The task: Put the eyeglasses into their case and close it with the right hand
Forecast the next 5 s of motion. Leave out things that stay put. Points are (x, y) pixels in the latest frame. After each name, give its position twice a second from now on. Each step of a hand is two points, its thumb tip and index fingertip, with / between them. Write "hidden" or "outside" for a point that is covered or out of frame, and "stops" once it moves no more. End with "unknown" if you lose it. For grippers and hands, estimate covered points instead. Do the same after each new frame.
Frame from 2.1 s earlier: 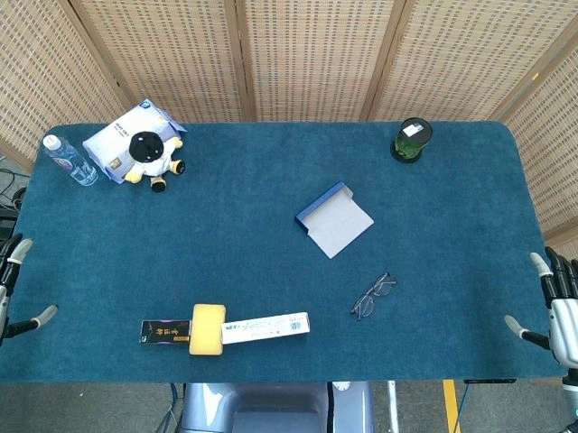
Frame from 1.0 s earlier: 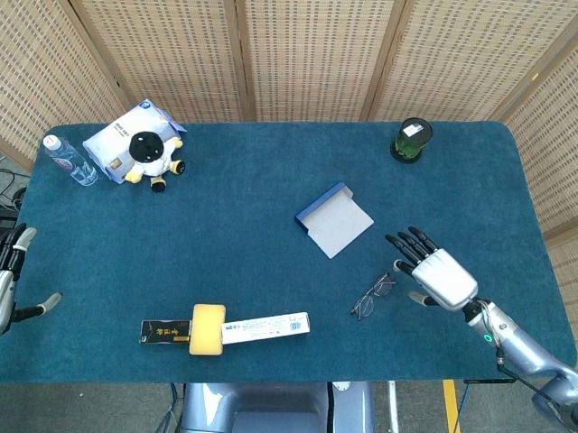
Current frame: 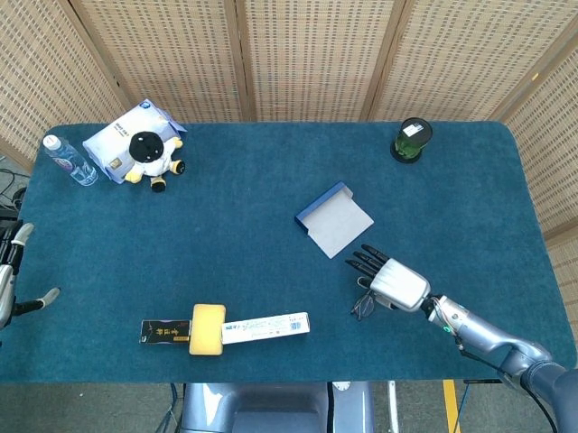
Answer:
thin-framed eyeglasses: (373, 296) (373, 296) (373, 296) (374, 297) (370, 287) (364, 249) (357, 206) (349, 201) (334, 210) (328, 210) (326, 211)
left robot hand: (59, 289)/(33, 225) (58, 289)/(31, 224) (58, 289)/(31, 224) (59, 289)/(32, 224) (58, 288)/(31, 224) (58, 287)/(31, 222) (58, 285)/(31, 220) (56, 283)/(28, 217) (54, 281)/(25, 217) stops
right robot hand: (374, 297)/(361, 286) (371, 296)/(359, 287) (369, 295)/(361, 290) (368, 294)/(364, 291) (365, 285)/(361, 282) (359, 246)/(354, 242) (353, 202)/(347, 196) (345, 198)/(338, 192) (331, 207)/(322, 200) (324, 207)/(316, 200) (320, 208)/(310, 198)

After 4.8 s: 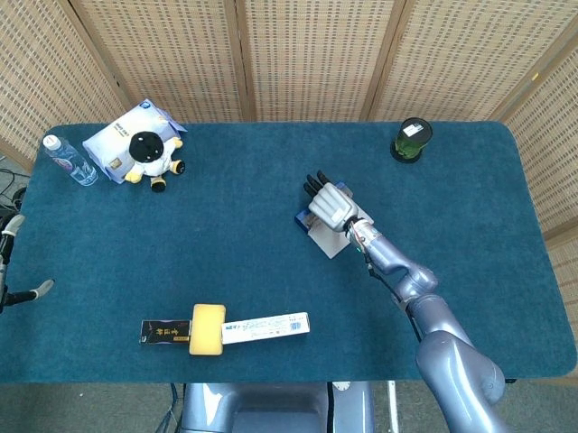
thin-framed eyeglasses: (326, 210) (325, 212) (325, 212) (325, 212) (332, 216) (349, 225) (361, 235) stops
blue folding glasses case: (334, 219) (334, 219) (334, 219) (334, 220) (339, 224) (353, 236) (364, 246) stops
left robot hand: (53, 281)/(23, 216) (52, 280)/(23, 215) (54, 280)/(24, 215) (53, 280)/(24, 215) (54, 280)/(25, 215) (57, 281)/(28, 216) (59, 283)/(30, 217) (63, 284)/(38, 218) stops
right robot hand: (321, 208)/(312, 202) (320, 207)/(306, 192) (318, 210)/(302, 189) (318, 213)/(302, 191) (327, 216)/(313, 198) (351, 221)/(339, 205) (372, 226)/(360, 209) (375, 226)/(359, 189) (359, 275)/(344, 241) (351, 275)/(338, 250) (350, 279)/(337, 254)

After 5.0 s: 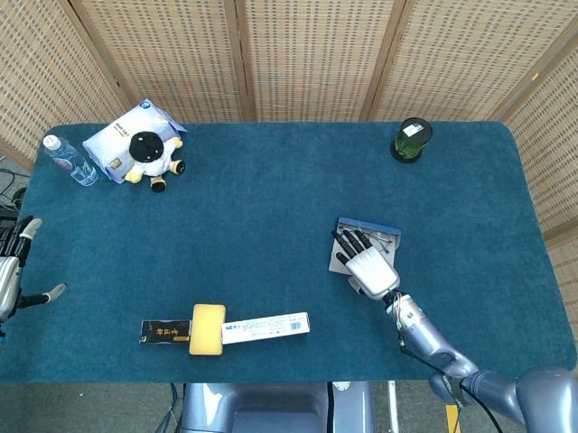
thin-framed eyeglasses: (363, 238) (363, 238) (363, 238) (364, 235) (365, 231) (364, 232) (360, 244) (352, 268) hidden hidden hidden
blue folding glasses case: (365, 250) (365, 250) (365, 250) (365, 244) (366, 237) (367, 237) (363, 247) (353, 269) (353, 278) stops
right robot hand: (350, 279)/(337, 254) (351, 280)/(339, 256) (352, 279)/(340, 254) (354, 271)/(343, 250) (356, 261)/(347, 243) (360, 254)/(355, 238) (359, 259)/(354, 245) (359, 277)/(352, 265) (356, 283)/(348, 272) (349, 280)/(340, 270) (345, 279)/(332, 262)

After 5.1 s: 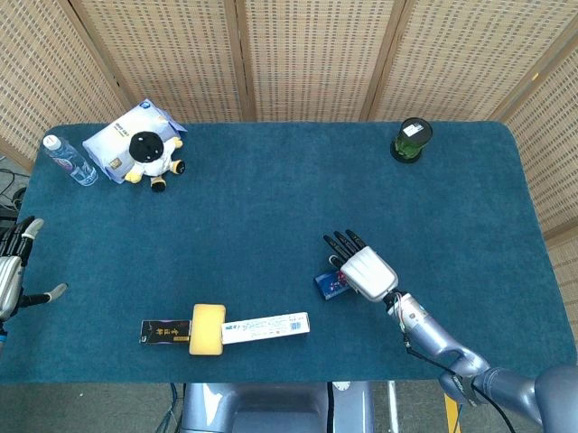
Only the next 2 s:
right robot hand: (344, 279)/(331, 260) (347, 284)/(319, 242) (354, 295)/(318, 252) (352, 290)/(323, 256) (349, 288)/(328, 261)

